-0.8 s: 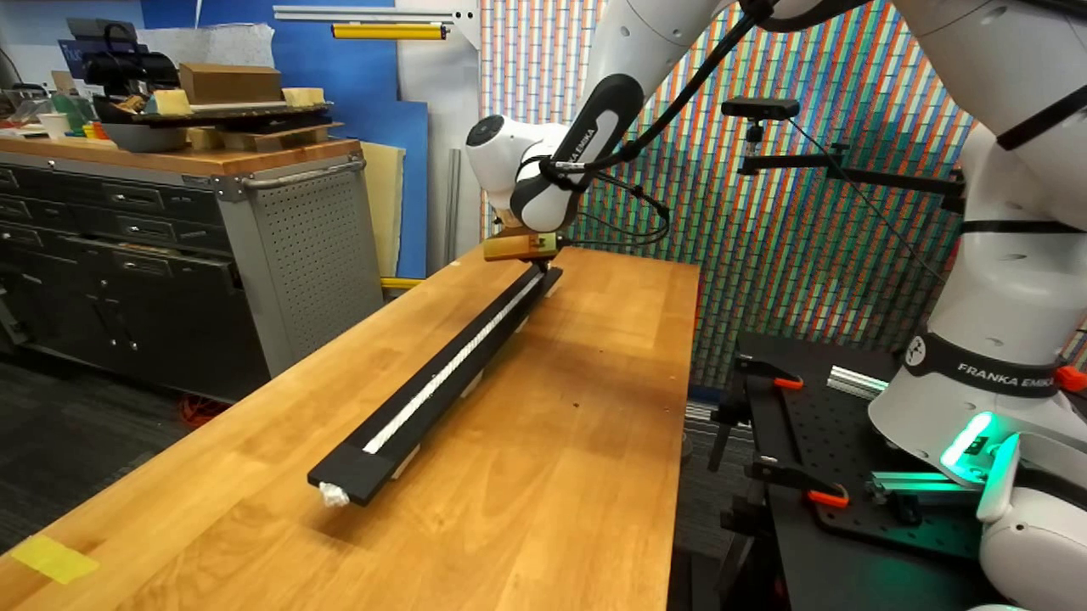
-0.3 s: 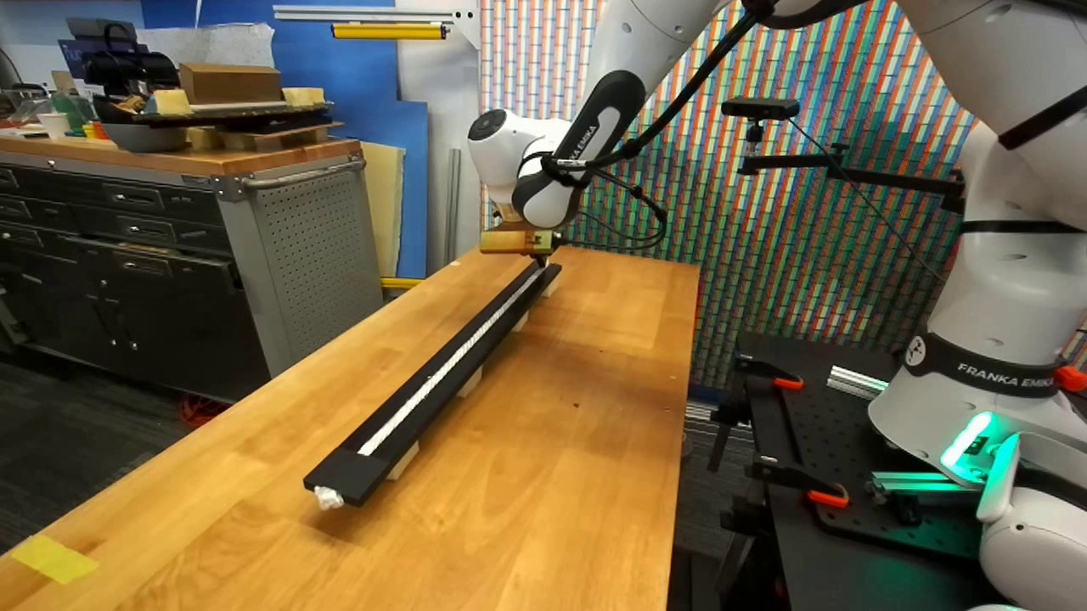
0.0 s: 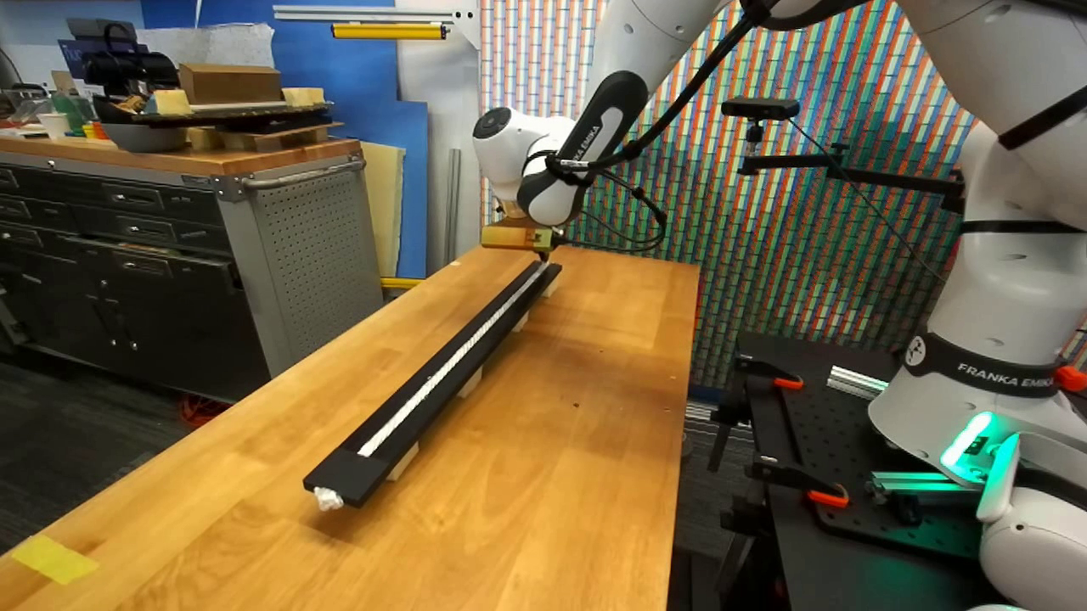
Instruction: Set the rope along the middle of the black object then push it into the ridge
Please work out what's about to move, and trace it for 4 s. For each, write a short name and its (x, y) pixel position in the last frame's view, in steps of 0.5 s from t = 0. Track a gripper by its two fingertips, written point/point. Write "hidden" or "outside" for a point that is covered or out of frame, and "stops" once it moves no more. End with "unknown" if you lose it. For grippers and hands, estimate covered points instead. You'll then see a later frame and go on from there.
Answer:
gripper: (545, 258)/(545, 258) (547, 257)/(547, 257) (552, 264)/(552, 264) (551, 263)/(550, 263) (534, 249)/(534, 249) (515, 232)/(515, 232) (509, 220)/(509, 220) (529, 222)/(529, 222) (582, 221)/(568, 228)

